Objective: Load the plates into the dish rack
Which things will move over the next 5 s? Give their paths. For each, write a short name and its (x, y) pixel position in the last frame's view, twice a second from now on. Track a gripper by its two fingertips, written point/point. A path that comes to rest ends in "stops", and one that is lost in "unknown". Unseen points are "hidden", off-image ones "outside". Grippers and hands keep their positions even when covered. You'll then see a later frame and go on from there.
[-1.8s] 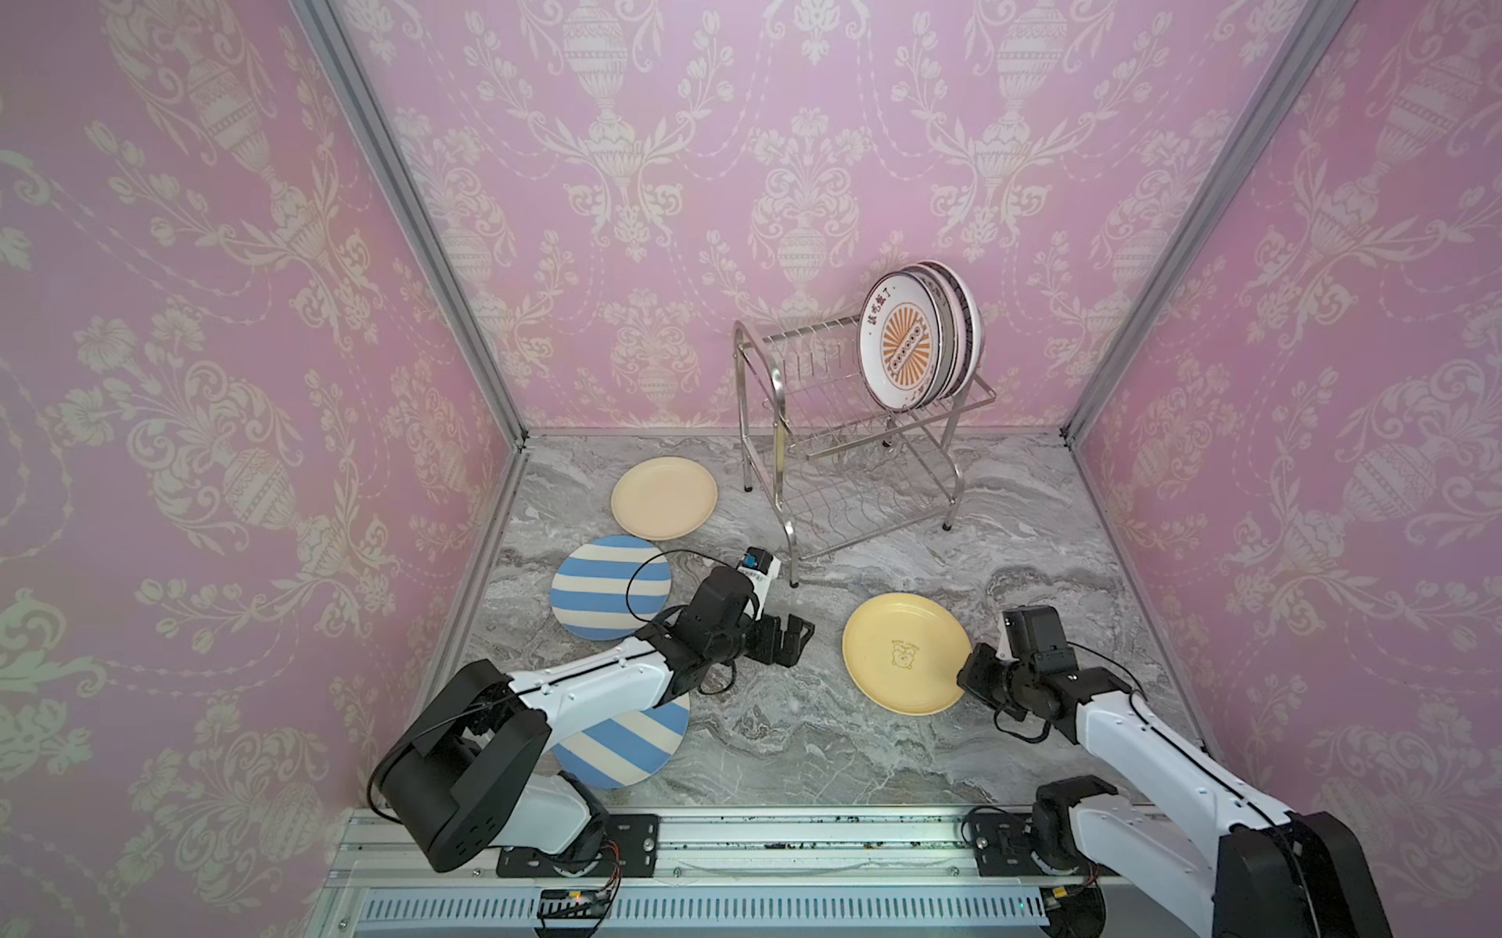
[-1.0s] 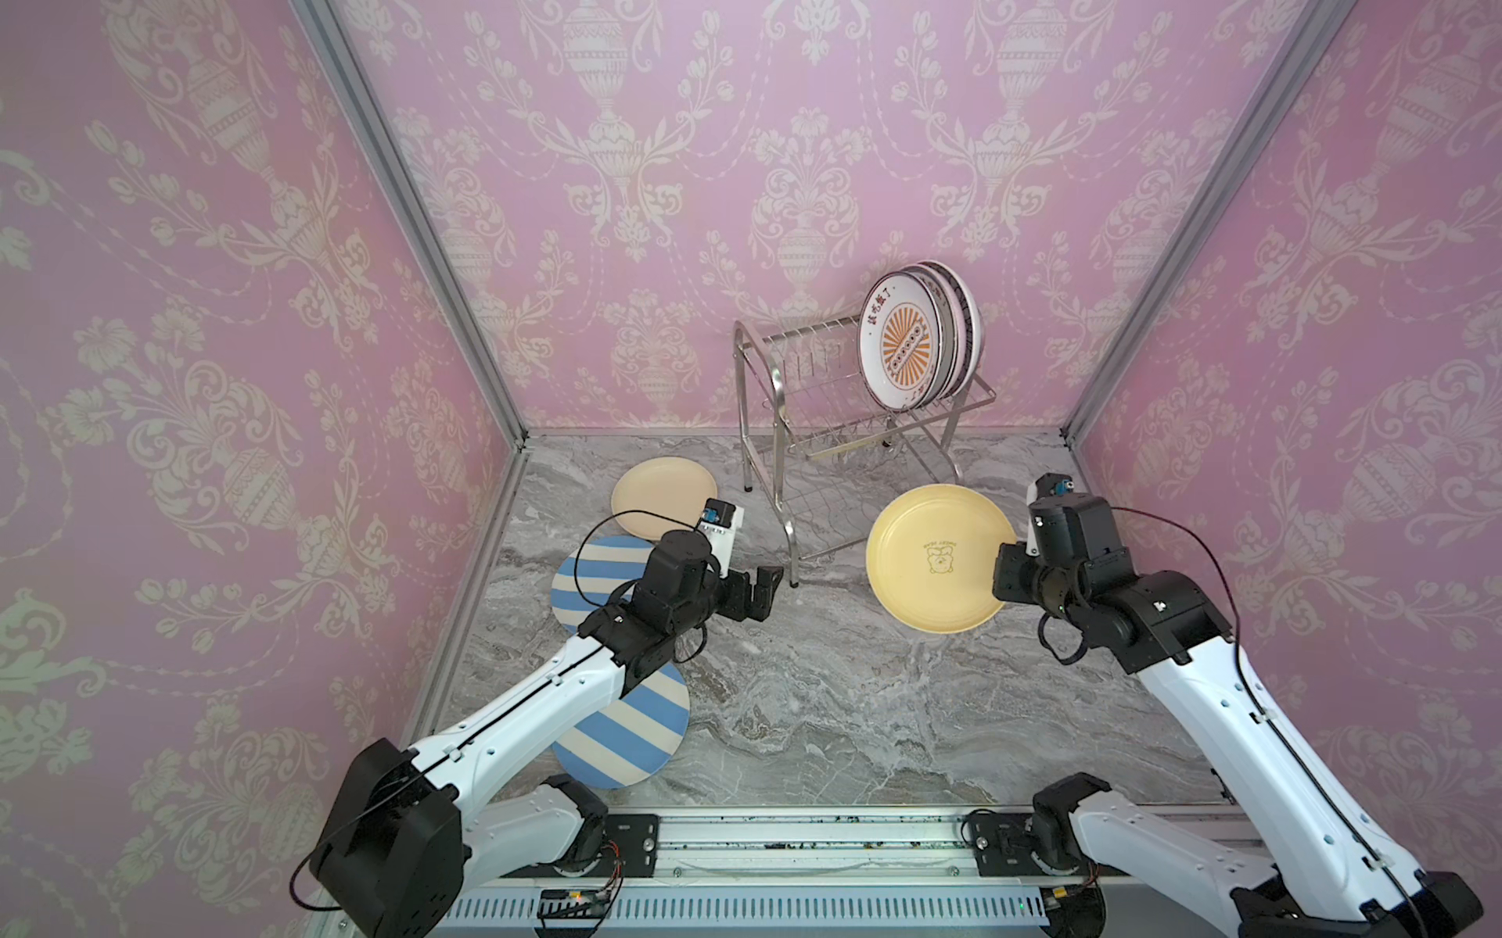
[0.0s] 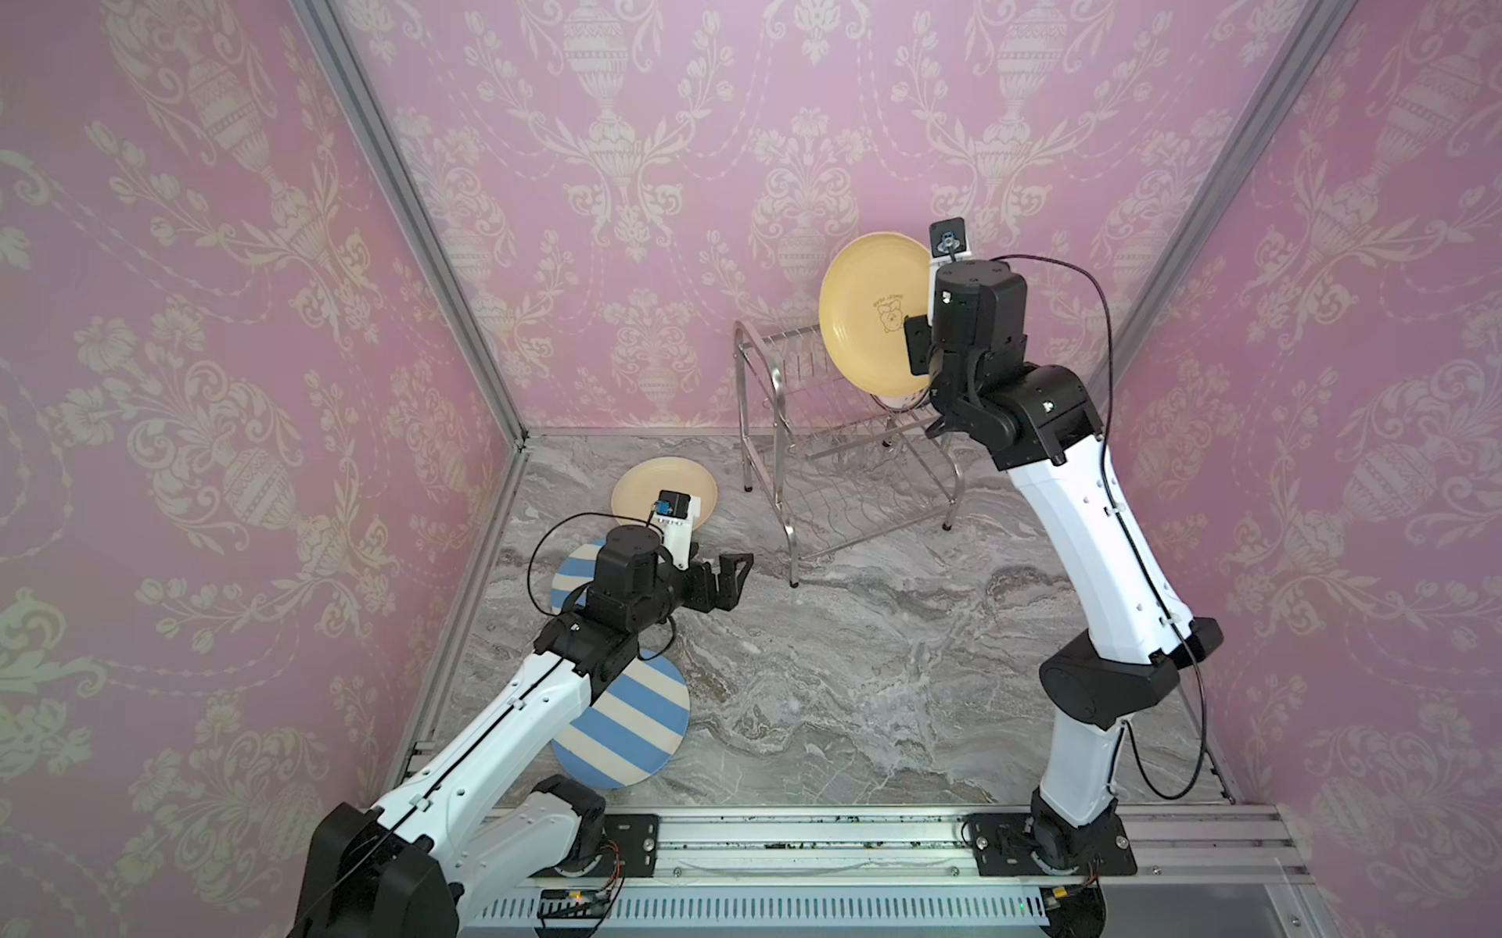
yellow plate: (885, 314) (871, 303) (877, 317) (883, 330) (886, 336) (889, 343) (888, 346) (889, 349) (878, 347) stops
robot's left gripper: (698, 548)/(752, 560) (698, 557)/(750, 567) (698, 566)/(749, 574) (697, 569)/(748, 577) (697, 569)/(748, 577) (697, 569)/(748, 578) (696, 569)/(747, 577) (678, 571)/(732, 576) (655, 561)/(713, 561) (597, 548)/(661, 538) (513, 590)/(575, 554)
robot's right gripper: (955, 301)/(959, 301) (922, 295)/(925, 294) (921, 296)/(924, 295) (914, 314)/(917, 313) (915, 320)/(917, 319) (911, 320)/(917, 318) (904, 316)/(921, 310) (888, 322)/(919, 308) (894, 329)/(957, 304) (934, 367)/(1020, 349) (782, 596)/(822, 567)

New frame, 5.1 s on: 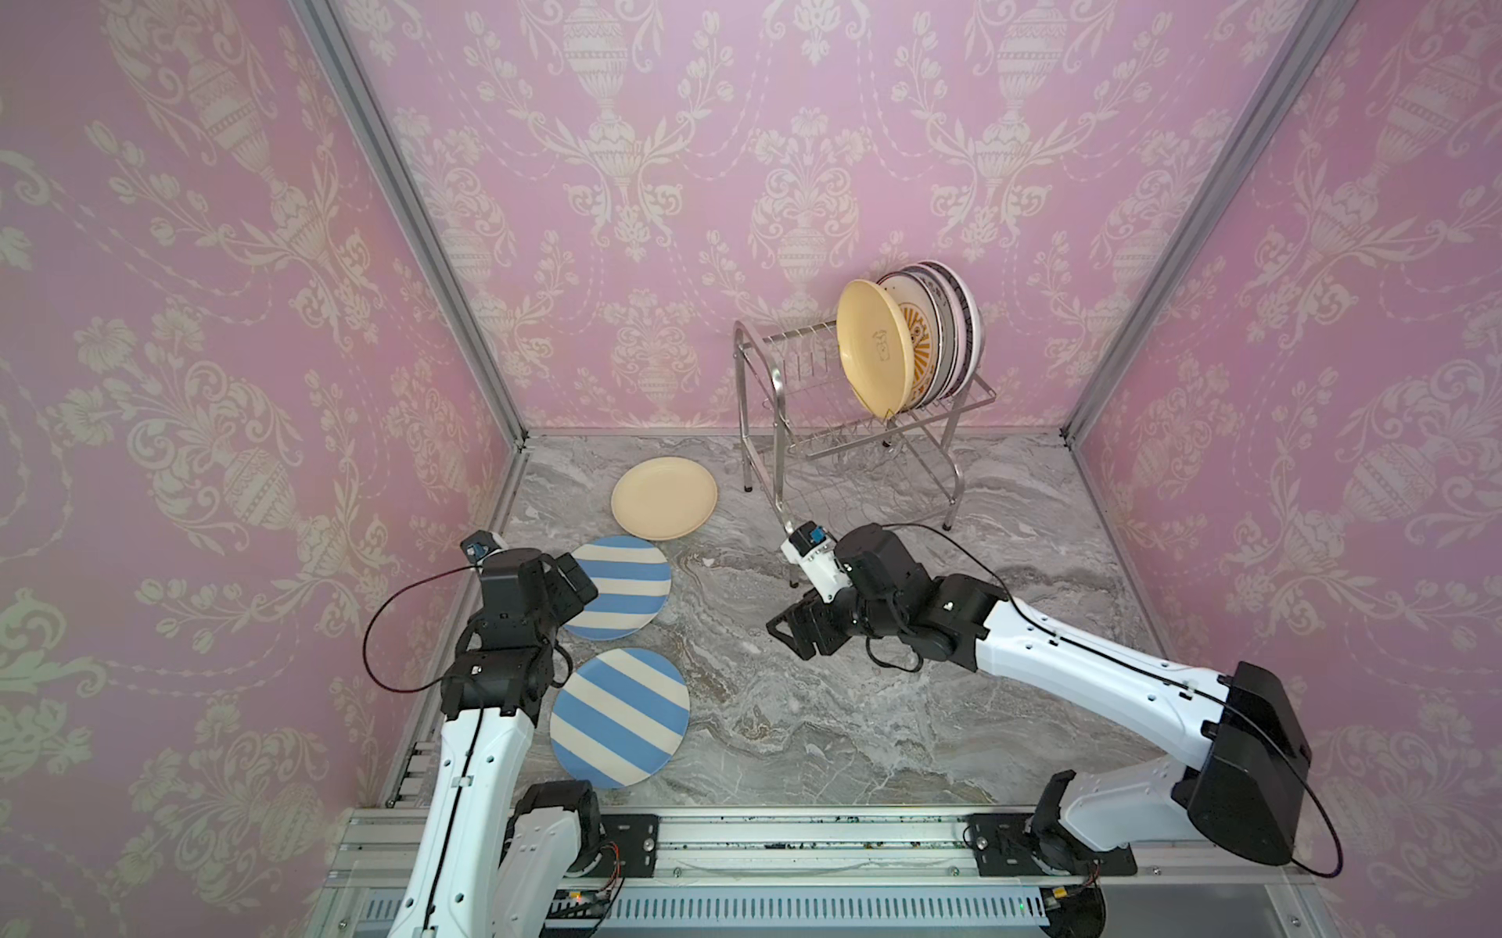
blue and white striped plate: (620, 718) (620, 718) (620, 718) (621, 718) (627, 717) (637, 716) (644, 718) (649, 717) (655, 713) (704, 680) (767, 650)
robot's left gripper: (511, 606)/(570, 566) (528, 672)/(574, 622) (542, 702)/(579, 647) (549, 707)/(585, 651) (558, 700)/(592, 646) (569, 698)/(600, 645) (579, 690)/(609, 640) (586, 689)/(619, 641) (591, 688)/(629, 642) (586, 651)/(631, 610) (595, 609)/(646, 576)
robot's right gripper: (769, 626)/(805, 600) (704, 695)/(735, 677) (673, 721)/(703, 706) (666, 721)/(695, 708) (672, 711)/(696, 705) (685, 692)/(703, 694) (687, 695)/(700, 697) (693, 699)/(699, 700) (700, 689)/(702, 689) (743, 662)/(744, 662) (808, 635)/(810, 634)

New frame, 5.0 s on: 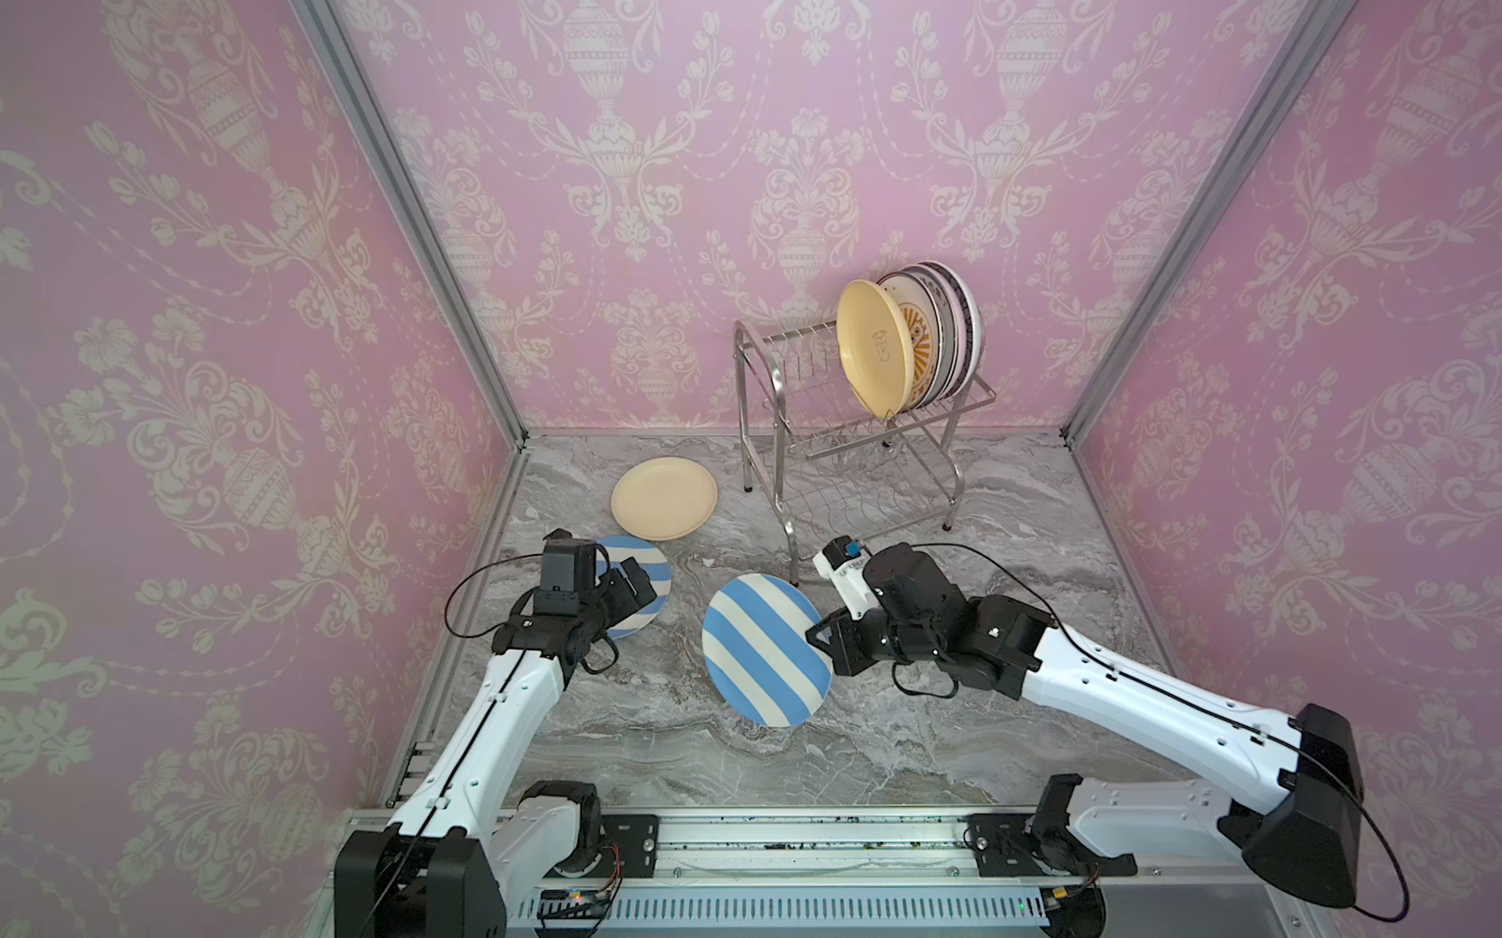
blue and white striped plate: (767, 650) (847, 511) (904, 354) (871, 317) (866, 320) (861, 325) (857, 332) stops
robot's left gripper: (595, 609)/(646, 576) (618, 573)/(671, 549) (649, 557)/(701, 538) (647, 562)/(699, 543) (644, 565)/(697, 547) (643, 574)/(696, 555) stops
robot's right gripper: (808, 635)/(810, 634) (903, 515)/(906, 514) (946, 368)/(949, 367) (905, 324)/(908, 323) (893, 328)/(896, 327) (887, 334)/(889, 333) (882, 337)/(885, 336) stops

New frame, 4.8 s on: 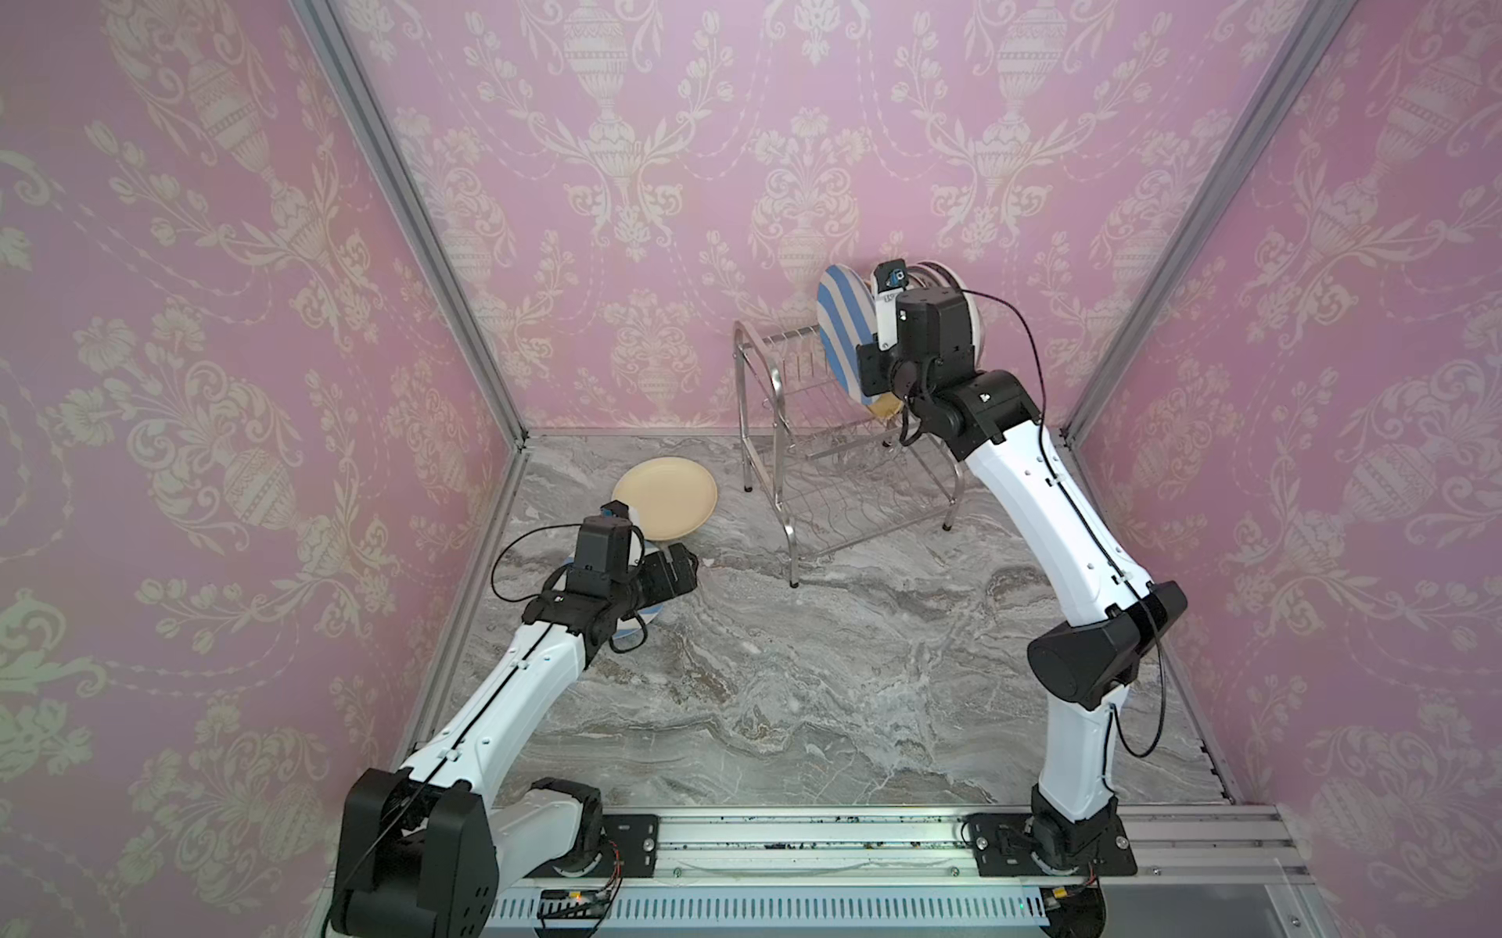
robot's left gripper: (644, 580)/(696, 561) (644, 580)/(696, 561) (644, 580)/(696, 561) (644, 579)/(696, 561) (636, 579)/(690, 561) (598, 552)/(656, 532) (555, 535)/(610, 512) (560, 516)/(612, 501) (565, 539)/(617, 528) (572, 548)/(623, 537) (584, 573)/(635, 557)
robot's right gripper: (878, 338)/(881, 337) (877, 345)/(880, 345) (871, 358)/(883, 355) (869, 357)/(887, 353) (877, 345)/(910, 335) (883, 359)/(928, 343) (835, 556)/(868, 524) (817, 643)/(846, 619) (812, 637)/(842, 615) (813, 637)/(844, 617) (810, 649)/(843, 629)

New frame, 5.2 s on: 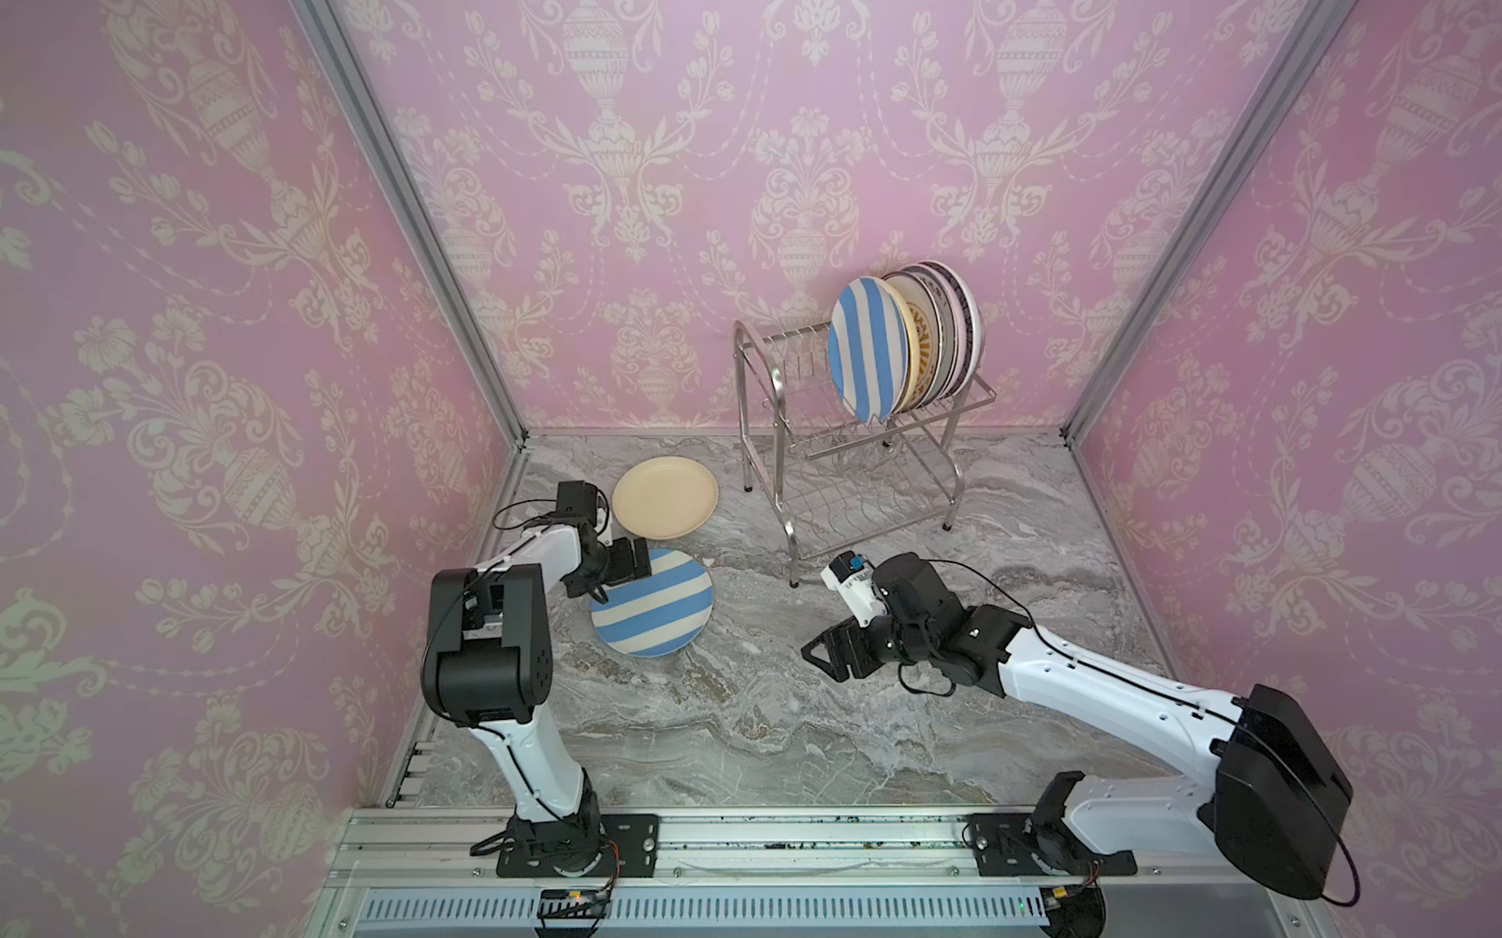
blue and white striped plate: (652, 603) (657, 605) (660, 607) (682, 628) (694, 641) (698, 646) (703, 650) (707, 652) (708, 650) (713, 647) (763, 614)
robot's left gripper: (597, 583)/(648, 569) (602, 559)/(654, 547) (630, 558)/(680, 554) (642, 582)/(692, 576) (648, 606)/(699, 597) (649, 611)/(700, 601) (655, 615)/(705, 606) (658, 619)/(709, 610) (660, 619)/(711, 611) (659, 618)/(710, 608) (639, 580)/(695, 570)
robot's right gripper: (803, 654)/(835, 635) (756, 670)/(788, 659) (752, 666)/(784, 656) (749, 663)/(781, 656) (759, 667)/(785, 668) (748, 660)/(768, 663) (740, 653)/(755, 658) (746, 656)/(754, 658) (748, 654)/(752, 655) (752, 644)/(753, 644) (800, 612)/(802, 612)

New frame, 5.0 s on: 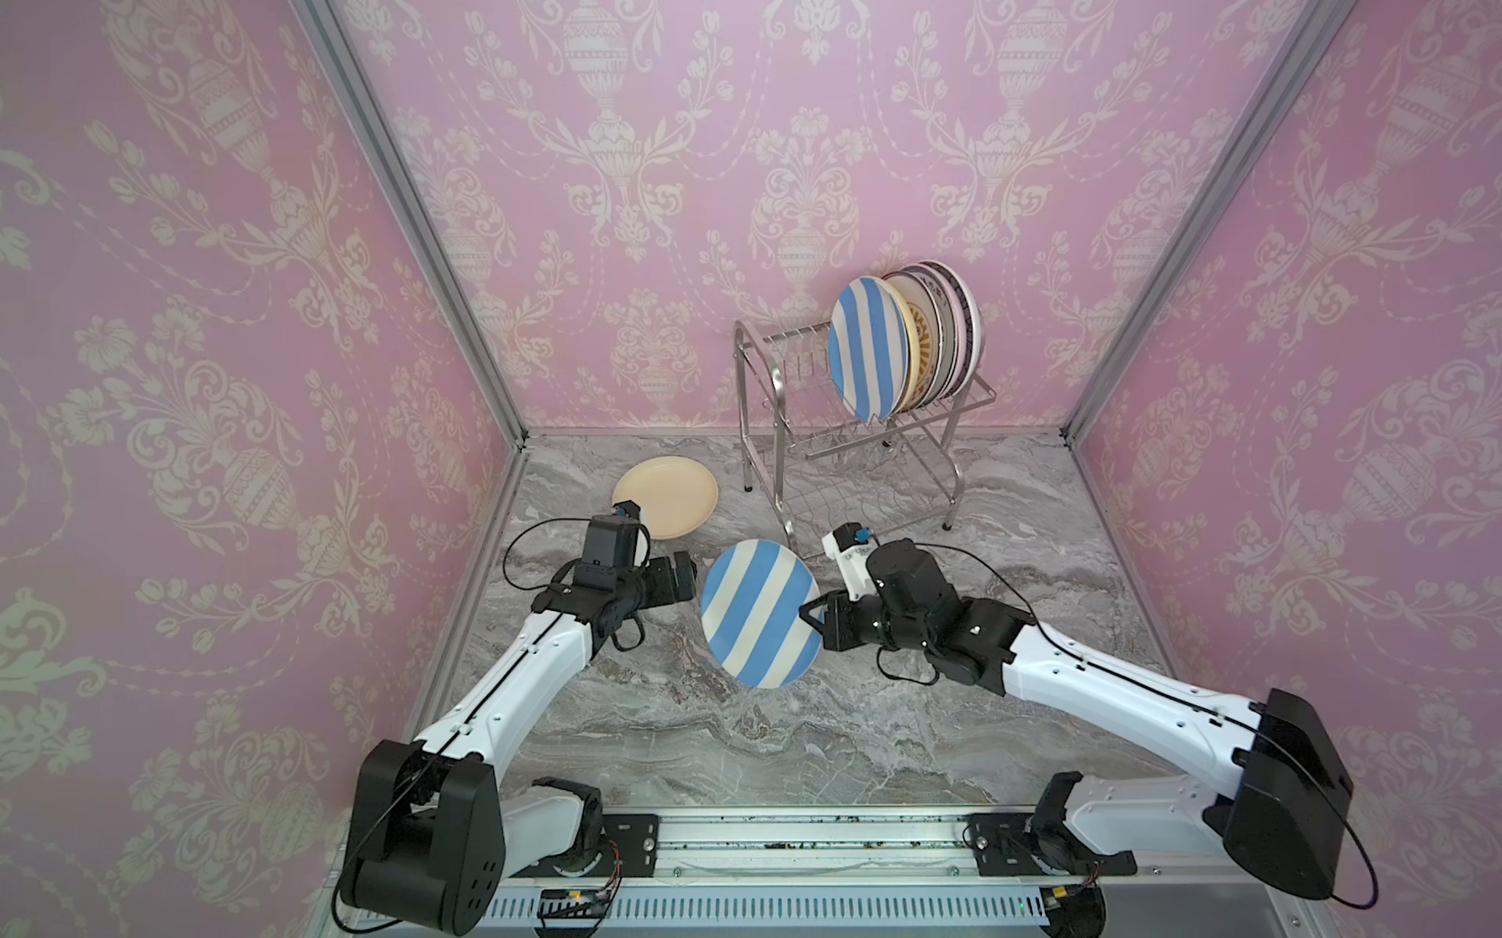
blue and white striped plate: (763, 614) (873, 553) (915, 421) (871, 359) (857, 341) (851, 342) (842, 345) (845, 346) (852, 349) stops
robot's left gripper: (639, 580)/(695, 570) (645, 571)/(700, 562) (644, 542)/(700, 535) (648, 547)/(703, 541) stops
robot's right gripper: (800, 612)/(803, 612) (914, 559)/(917, 558) (964, 435)/(968, 434) (897, 360)/(900, 359) (878, 349)/(881, 348) (873, 351)/(876, 350) (866, 351)/(869, 351) (861, 352)/(872, 350) (857, 343)/(877, 339) (859, 342)/(891, 335) (872, 330)/(909, 322)

